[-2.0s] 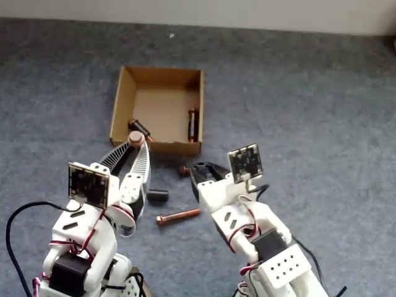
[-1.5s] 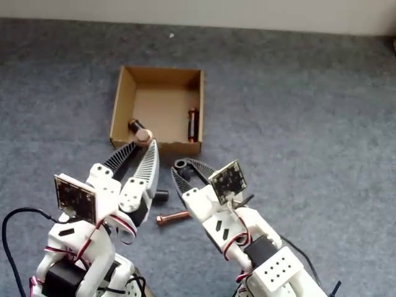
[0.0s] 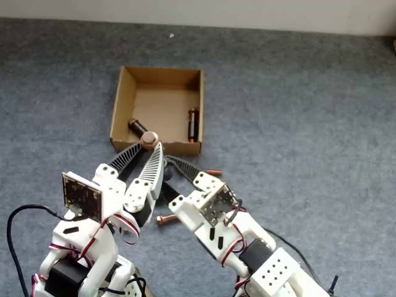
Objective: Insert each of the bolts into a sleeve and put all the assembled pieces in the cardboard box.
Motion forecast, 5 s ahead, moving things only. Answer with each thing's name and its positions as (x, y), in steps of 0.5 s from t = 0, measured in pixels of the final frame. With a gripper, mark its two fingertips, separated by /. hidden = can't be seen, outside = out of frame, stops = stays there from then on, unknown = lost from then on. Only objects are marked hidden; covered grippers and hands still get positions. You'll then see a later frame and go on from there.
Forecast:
copper bolt: (153, 152) (154, 154) (159, 156) (177, 156) (187, 147) (165, 106) (163, 95) (148, 115) (146, 120) stops
black sleeve: (166, 169) (165, 170) (168, 169) (181, 162) (187, 147) (166, 110) hidden (161, 118) (158, 125) stops
left gripper: (142, 143)/(160, 142) (141, 144)/(164, 145) (134, 147)/(160, 148) (100, 158)/(130, 155) (75, 169)/(105, 164) (84, 181)/(107, 177) (82, 182)/(105, 179) (73, 184)/(93, 179) stops
right gripper: (155, 173)/(166, 156) (155, 173)/(167, 157) (157, 171)/(170, 156) (170, 159)/(185, 149) (176, 141)/(192, 135) (157, 105)/(174, 98) (163, 108)/(188, 97) (174, 147)/(195, 133) (156, 193)/(166, 174) (155, 203)/(159, 188) (153, 187)/(160, 173)

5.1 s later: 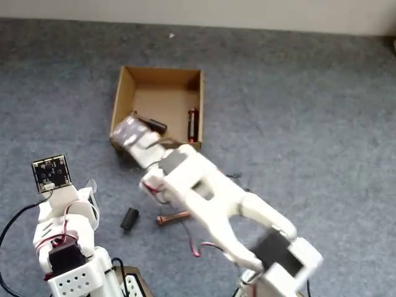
copper bolt: (178, 217) (178, 217) (178, 217) (178, 217) (178, 217) (177, 213) (174, 204) stops
black sleeve: hidden (212, 177) (237, 181) (255, 176) (261, 173) stops
left gripper: (72, 184)/(93, 179) (73, 184)/(93, 179) (71, 170)/(92, 166) (119, 182)/(141, 186) (155, 201)/(171, 215) (160, 206)/(173, 221) (154, 190)/(172, 202) (152, 181)/(176, 184) (149, 190)/(172, 192) (150, 192)/(169, 192) (158, 191)/(172, 189)
right gripper: (153, 183)/(160, 169) (196, 180)/(210, 174) (229, 181)/(244, 181) (246, 175)/(262, 179) (252, 172)/(268, 177) stops

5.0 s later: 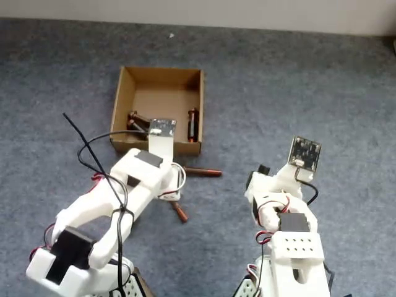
copper bolt: (174, 204) (154, 205) (153, 183) (154, 169) (155, 161) (157, 152) (164, 154) (166, 157) (170, 161) (178, 165) (190, 168)
black sleeve: (262, 173) (262, 173) (251, 174) (233, 174) (210, 174) (188, 173) (177, 175) (174, 178) (176, 177) (182, 173) (190, 169)
left gripper: (158, 191)/(172, 189) (148, 188)/(162, 188) (148, 167)/(162, 168) (148, 154)/(163, 155) (147, 147)/(163, 148) (147, 140)/(164, 141) (153, 142)/(171, 145) (156, 145)/(173, 148) (160, 149)/(177, 153) (161, 156)/(179, 160) (158, 163)/(179, 169)
right gripper: (252, 172)/(269, 177) (252, 172)/(269, 177) (242, 174)/(258, 177) (224, 175)/(240, 175) (202, 176)/(217, 172) (180, 177)/(194, 168) (169, 180)/(182, 169) (166, 184)/(178, 171) (167, 183)/(180, 170) (174, 176)/(187, 165) (181, 170)/(197, 161)

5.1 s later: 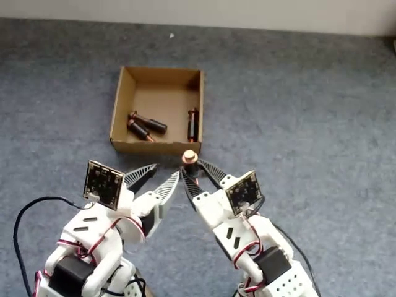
copper bolt: (192, 168) (213, 168) (202, 168) (190, 144) (178, 120) (174, 125) stops
black sleeve: (192, 168) (212, 166) (202, 165) (190, 142) (178, 118) (174, 126) stops
left gripper: (157, 165)/(179, 171) (98, 166)/(121, 160) (99, 182)/(120, 179) (99, 182)/(120, 179) (99, 182)/(120, 179) (87, 181)/(107, 177) (63, 183)/(82, 173) (54, 183)/(72, 170) (50, 181)/(66, 169) (47, 180)/(62, 168) (67, 174)/(85, 165)
right gripper: (182, 168)/(199, 160) (203, 168)/(219, 162) (192, 168)/(209, 162) (181, 144)/(197, 139) (170, 119)/(186, 115) (170, 139)/(192, 131) (142, 195)/(166, 197) (131, 211)/(152, 216) (126, 214)/(143, 219) (130, 208)/(145, 213) (170, 183)/(186, 187)

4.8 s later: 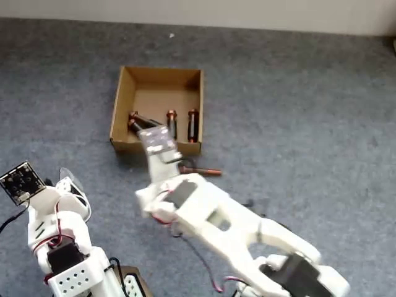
copper bolt: (200, 171) (200, 171) (200, 171) (200, 171) (200, 171) (200, 171) (200, 171) (196, 178) (181, 189) (174, 182) (166, 167)
black sleeve: hidden (222, 162) (259, 156) (275, 153) (276, 153) (276, 153) (276, 153) (276, 153) (276, 153) (270, 157) (246, 166)
left gripper: (47, 180)/(62, 168) (98, 165)/(118, 161) (137, 163)/(160, 165) (166, 164)/(191, 166) (182, 169)/(209, 161) (184, 173)/(222, 154) (183, 175)/(208, 161) (178, 170)/(191, 161) (163, 178)/(176, 169) (160, 169)/(174, 164) (154, 156)/(169, 154)
right gripper: (142, 197)/(157, 201) (213, 163)/(230, 165) (252, 153)/(266, 160) (269, 148)/(282, 158) (270, 148)/(283, 158) (270, 148)/(283, 158) (270, 148)/(283, 158) (270, 148)/(283, 158) (270, 148)/(283, 158) (263, 153)/(277, 161) (239, 163)/(253, 166)

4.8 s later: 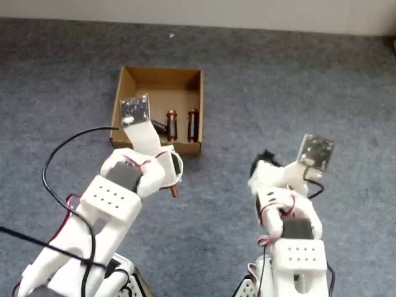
copper bolt: (170, 178) (159, 152) (155, 150) (154, 150) (159, 156) (165, 161) (170, 165) (175, 166) (185, 168) (193, 164) (186, 138)
black sleeve: (266, 160) (217, 176) (192, 181) (177, 184) (176, 183) (176, 182) (176, 181) (178, 179) (185, 174) (192, 163) (185, 136)
left gripper: (158, 164)/(173, 160) (148, 143)/(165, 144) (142, 139)/(158, 139) (140, 140)/(156, 138) (146, 145)/(162, 145) (151, 151)/(168, 152) (157, 155)/(174, 157) (160, 156)/(177, 161) (150, 158)/(171, 161) (127, 162)/(143, 162) (110, 175)/(119, 173)
right gripper: (259, 155)/(273, 163) (209, 175)/(223, 171) (183, 182)/(198, 173) (168, 186)/(182, 175) (168, 186)/(181, 174) (167, 186)/(180, 173) (168, 185)/(180, 172) (170, 183)/(183, 170) (177, 176)/(192, 165) (182, 161)/(199, 154) (175, 134)/(193, 128)

